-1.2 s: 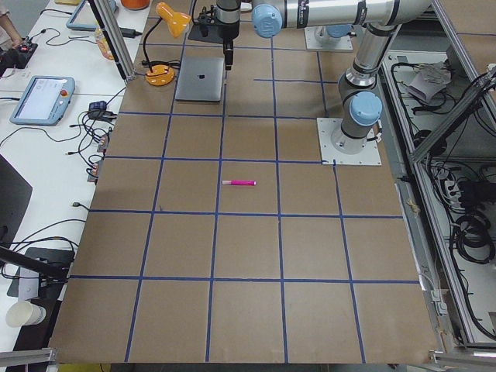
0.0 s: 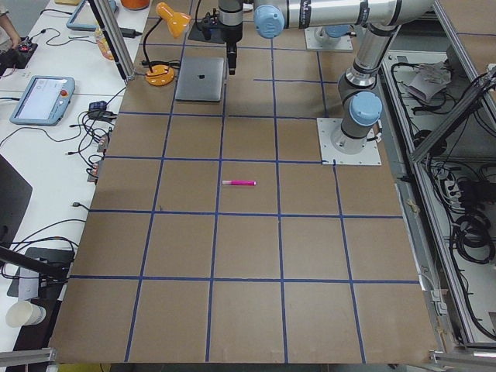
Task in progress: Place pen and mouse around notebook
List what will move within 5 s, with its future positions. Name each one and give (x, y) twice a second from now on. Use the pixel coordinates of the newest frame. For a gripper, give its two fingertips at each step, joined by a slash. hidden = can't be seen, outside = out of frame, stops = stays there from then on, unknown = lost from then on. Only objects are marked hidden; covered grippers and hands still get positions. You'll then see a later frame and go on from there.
pink pen: (239, 183) (239, 183) (239, 183) (239, 183) (239, 183) (239, 183) (239, 162) (240, 142) (241, 113) (242, 86) (246, 84)
robot's left gripper: (232, 75)/(232, 59) (233, 93)/(233, 77) (239, 138)/(239, 119) (245, 176)/(245, 158) (246, 190)/(246, 173) (246, 187)/(246, 180) (247, 183)/(247, 180) (248, 149)/(247, 146) (250, 106)/(248, 104) (248, 81)/(245, 80) (251, 70)/(248, 69)
robot's right gripper: outside outside outside outside outside outside (242, 3)/outside (242, 6)/outside (242, 8)/(241, 0) stops

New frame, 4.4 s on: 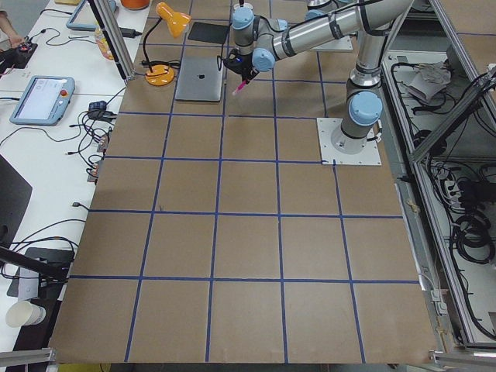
pink pen: (241, 86) (246, 84) (251, 83) (254, 81) stops
white computer mouse: (243, 7) (243, 6) (243, 5) (240, 5) (227, 9) (213, 12) (205, 18) (204, 26) (203, 31) stops
robot's left gripper: (248, 83)/(245, 81) (250, 70)/(247, 70) (253, 72)/(250, 72) (254, 76)/(248, 75) (249, 71)/(233, 66) (244, 64)/(234, 51) (236, 63)/(234, 47) (233, 64)/(232, 48) stops
robot's right gripper: (243, 10)/(242, 2) (243, 11)/(242, 4) (243, 11)/(243, 6) (242, 7)/(241, 2) (229, 10)/(229, 4) (212, 15)/(214, 9) (202, 25)/(204, 20) (202, 32)/(205, 25) (202, 34)/(204, 28) (203, 26)/(207, 16) (220, 1)/outside

